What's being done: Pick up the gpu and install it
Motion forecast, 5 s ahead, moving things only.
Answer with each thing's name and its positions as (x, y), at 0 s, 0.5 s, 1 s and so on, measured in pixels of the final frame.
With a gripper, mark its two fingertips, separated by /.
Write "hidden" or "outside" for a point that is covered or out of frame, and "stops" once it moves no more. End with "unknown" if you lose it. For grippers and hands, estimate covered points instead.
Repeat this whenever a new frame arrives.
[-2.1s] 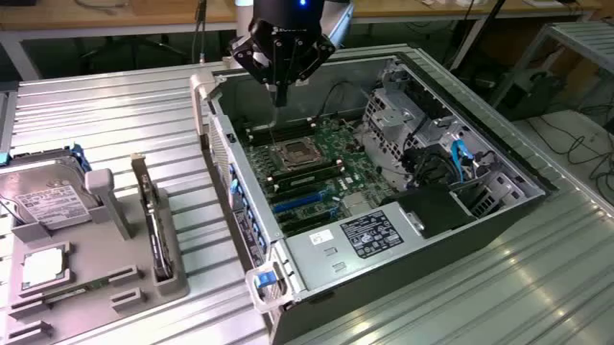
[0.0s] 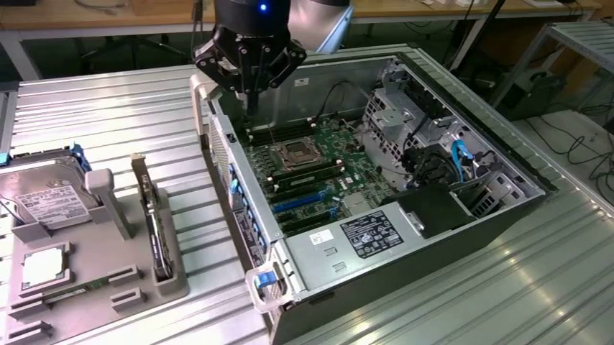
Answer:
gripper: (253, 111)/(252, 112) (247, 117)/(246, 117) (243, 123)/(243, 123) (238, 129)/(237, 129) (229, 134)/(229, 135) (218, 139)/(217, 139) (212, 142)/(212, 142) (209, 144)/(208, 144) (194, 149)/(194, 149) (180, 154)/(180, 154) (169, 158)/(169, 158)

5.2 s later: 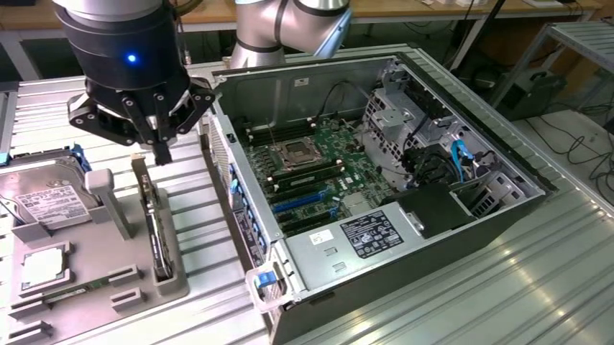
gripper: (165, 160)/(164, 160) (155, 164)/(155, 165) (146, 169)/(145, 169) (134, 174)/(133, 174) (129, 175)/(128, 176) (129, 175)/(128, 176) (129, 175)/(128, 176) (130, 175)/(126, 176) (142, 171)/(114, 179) (151, 169)/(105, 182) (157, 173)/(103, 187)

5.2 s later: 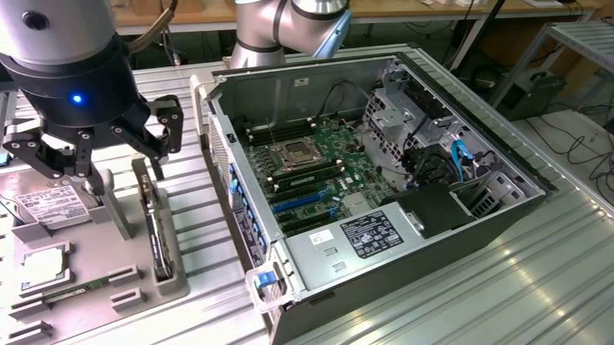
gripper: (158, 178)/(105, 191) (160, 184)/(108, 198) (162, 189)/(110, 203) (164, 196)/(113, 210) (165, 202)/(115, 216) (167, 207)/(118, 221) (168, 211)/(120, 225) (169, 215)/(122, 228) (171, 220)/(125, 233) (172, 224)/(127, 238) (172, 225)/(129, 238)

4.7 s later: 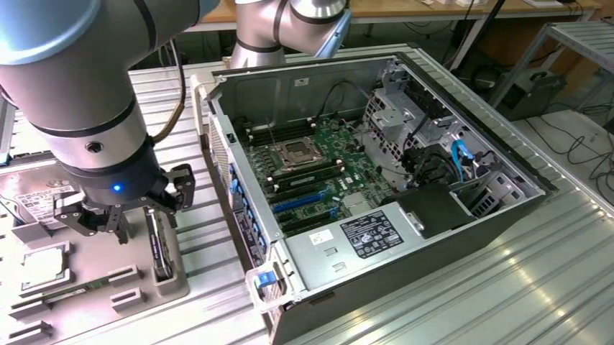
gripper: (172, 224)/(128, 238) (172, 224)/(129, 237) (173, 227)/(131, 240) (174, 230)/(133, 243) (171, 236)/(141, 246) (171, 238)/(142, 248) (164, 241)/(151, 245) (164, 241)/(151, 245) (163, 240)/(150, 244) (161, 236)/(148, 240) (161, 234)/(147, 239)

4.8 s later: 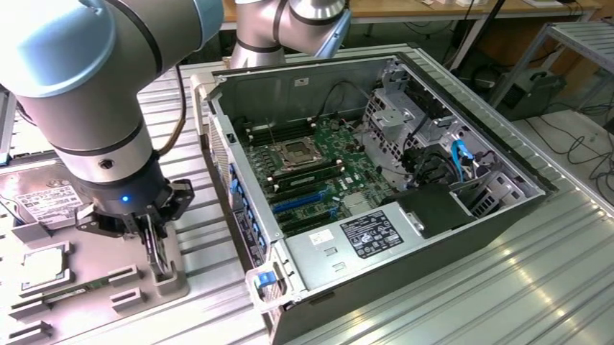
graphics card: (150, 219) (148, 218) (147, 216) (146, 215) (144, 213) (143, 212) (142, 210) (141, 208) (139, 206) stops
gripper: (161, 235)/(148, 239) (160, 233)/(147, 238) (159, 231)/(145, 235) (158, 229)/(144, 233) (157, 227)/(143, 231) (156, 225)/(142, 229) (155, 222)/(140, 227) (154, 220)/(139, 224) (152, 218)/(137, 222) stops

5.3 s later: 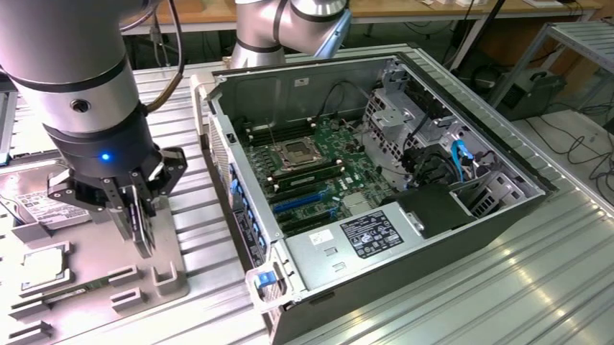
graphics card: (136, 201) (135, 200) (133, 197) (131, 195) (129, 192) (127, 190) (126, 187) (124, 185) (122, 182) (121, 179) (119, 176)
gripper: (150, 213)/(135, 217) (149, 211)/(134, 216) (148, 208)/(132, 213) (147, 206)/(131, 210) (145, 203)/(129, 207) (144, 200)/(127, 204) (142, 198)/(126, 202) (141, 195)/(124, 199) (139, 193)/(122, 197) (138, 190)/(121, 194) (137, 188)/(119, 192)

